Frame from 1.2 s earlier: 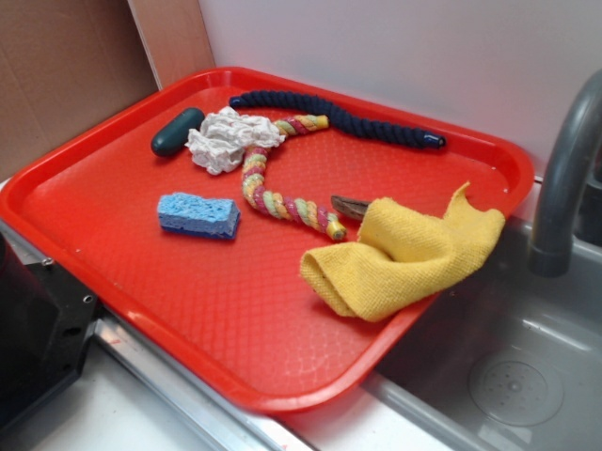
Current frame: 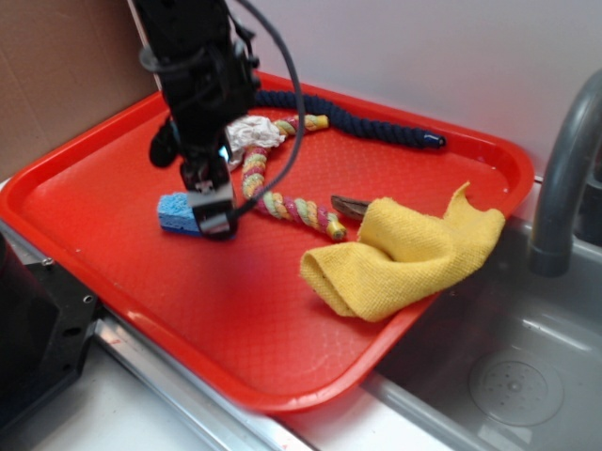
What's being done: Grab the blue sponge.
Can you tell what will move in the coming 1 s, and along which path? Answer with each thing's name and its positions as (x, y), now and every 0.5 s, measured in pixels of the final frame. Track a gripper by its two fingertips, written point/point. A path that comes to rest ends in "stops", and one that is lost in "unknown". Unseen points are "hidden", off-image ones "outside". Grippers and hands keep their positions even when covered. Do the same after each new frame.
robot's right gripper: (217, 160)/(226, 213) (213, 192)/(219, 236) (203, 210)/(209, 245)

